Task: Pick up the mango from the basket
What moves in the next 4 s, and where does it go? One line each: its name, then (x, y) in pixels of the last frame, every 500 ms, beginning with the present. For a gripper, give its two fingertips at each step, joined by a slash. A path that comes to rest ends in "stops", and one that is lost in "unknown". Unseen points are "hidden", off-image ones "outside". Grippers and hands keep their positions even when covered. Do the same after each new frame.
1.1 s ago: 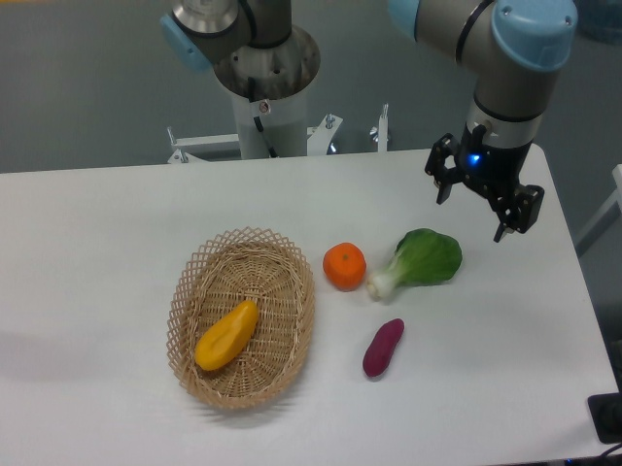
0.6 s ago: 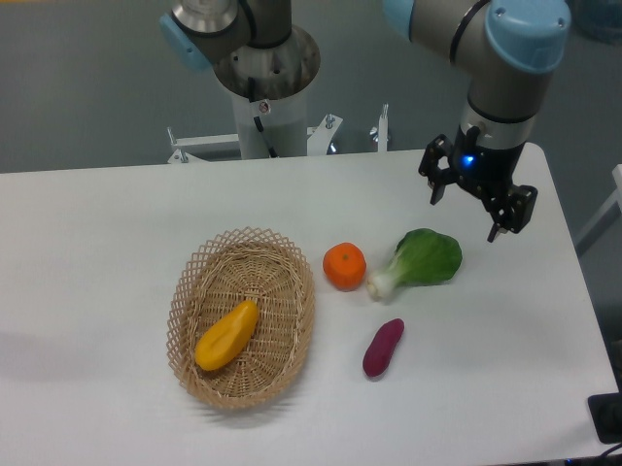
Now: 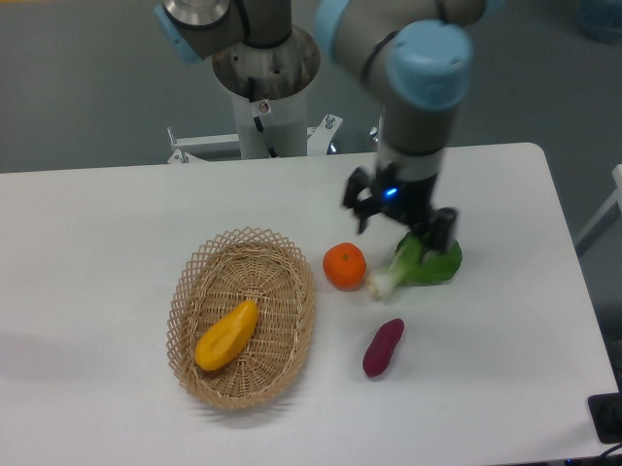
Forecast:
yellow mango: (226, 336) (226, 336) (226, 336) (226, 336) (227, 337) (231, 338) (236, 339) (299, 316) (399, 268)
gripper: (422, 254)/(366, 227) (315, 308)/(262, 286) (271, 341)/(224, 315) (259, 343)/(216, 317) (255, 344)/(213, 318) (244, 341)/(226, 329) (244, 342)/(226, 330) (319, 316)/(299, 302) (419, 270)/(398, 253)

